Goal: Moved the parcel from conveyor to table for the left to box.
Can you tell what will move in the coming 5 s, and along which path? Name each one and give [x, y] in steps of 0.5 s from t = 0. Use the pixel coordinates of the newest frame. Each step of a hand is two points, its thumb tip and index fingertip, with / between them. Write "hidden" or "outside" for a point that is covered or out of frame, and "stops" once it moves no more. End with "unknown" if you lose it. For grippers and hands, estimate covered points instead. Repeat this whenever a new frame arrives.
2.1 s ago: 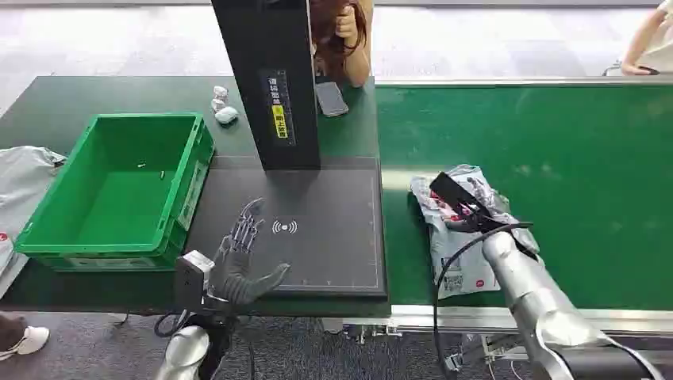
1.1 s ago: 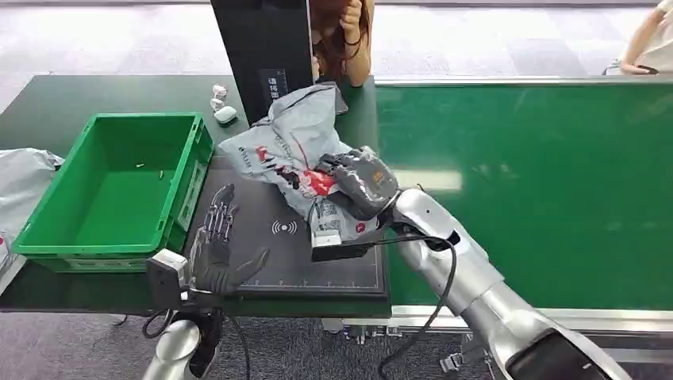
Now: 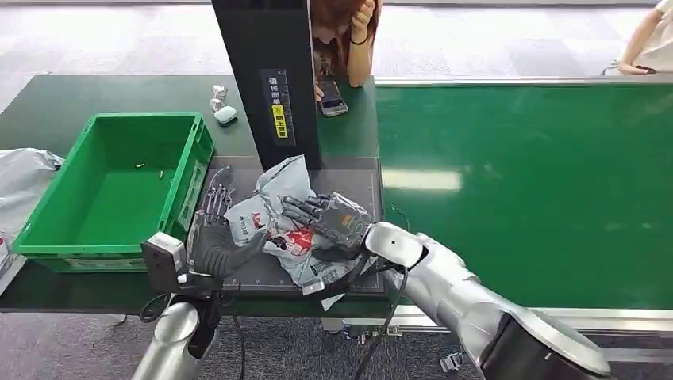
crumpled grey parcel with red print: [294, 230] [297, 231] [300, 232] stops
smooth grey parcel with red print: hidden hidden hidden hidden hidden hidden hidden hidden [670, 178] [669, 185] [667, 193]
left robot hand: [266, 232]/[229, 167] [267, 229]/[232, 165] [265, 222]/[226, 158] [266, 220]/[224, 156] [264, 219]/[217, 156] [259, 216]/[194, 160] [254, 217]/[181, 159] [250, 218]/[168, 157] [281, 228]/[215, 150] [345, 261]/[326, 159] [367, 284]/[372, 184]
right robot hand: [313, 253]/[281, 208] [306, 260]/[280, 201] [299, 245]/[280, 178] [302, 234]/[287, 165] [325, 224]/[317, 157] [420, 192]/[440, 130] [451, 206]/[469, 160] [481, 220]/[498, 189] [480, 223]/[494, 197] [473, 227]/[483, 203] [479, 232]/[488, 208]

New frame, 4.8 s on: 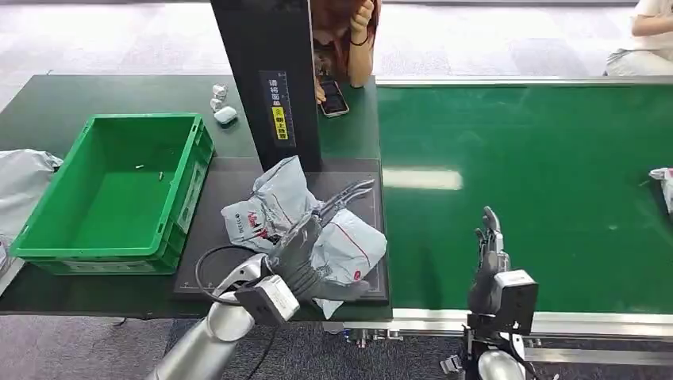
crumpled grey parcel with red print: [305, 234] [304, 233] [302, 232] [301, 231] [295, 226] [287, 225] [276, 226] [262, 224] [248, 221] [229, 197] [208, 167]
smooth grey parcel with red print: [668, 191] [667, 197] [666, 202] [665, 208] [663, 213] [660, 218] [655, 221] [649, 223] [643, 224] [636, 225] [630, 227]
left robot hand: [369, 286]/[373, 181] [365, 282]/[369, 190] [360, 279]/[366, 199] [355, 275]/[362, 208] [341, 273]/[351, 231] [332, 272]/[346, 237] [321, 273]/[336, 234] [304, 267]/[319, 223] [286, 259]/[301, 211] [265, 231]/[278, 181] [244, 197]/[253, 147]
right robot hand: [477, 231]/[487, 207] [481, 233]/[490, 209] [485, 236]/[494, 212] stops

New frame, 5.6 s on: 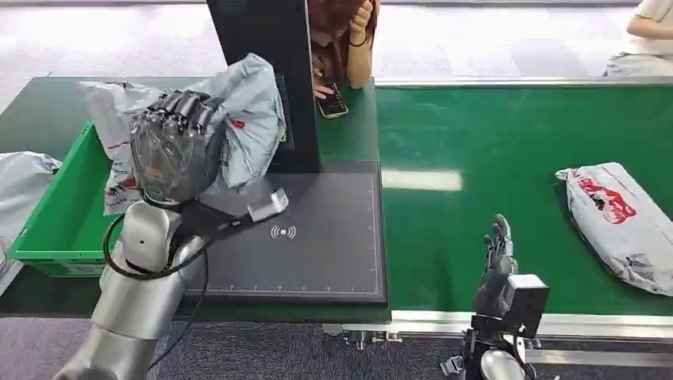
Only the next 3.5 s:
crumpled grey parcel with red print: [184, 131] [167, 140] [155, 160] [138, 177] [133, 172] [126, 147] [132, 157] [137, 163]
smooth grey parcel with red print: [623, 228] [614, 227] [606, 226] [598, 226] [591, 226] [583, 227] [574, 227] [569, 227]
left robot hand: [219, 157]/[223, 106] [205, 144]/[204, 100] [188, 147]/[175, 111] [157, 153]/[135, 121] [153, 149]/[126, 113] [150, 134]/[112, 81] [150, 135]/[99, 78] [149, 135]/[91, 76]
human hand on the left: [319, 80]/[333, 92] [316, 83]/[325, 94] [313, 86]/[318, 95] [310, 86]/[316, 94] [311, 85]/[317, 94] [313, 84]/[318, 92] [314, 77]/[322, 84] [314, 73]/[325, 79]

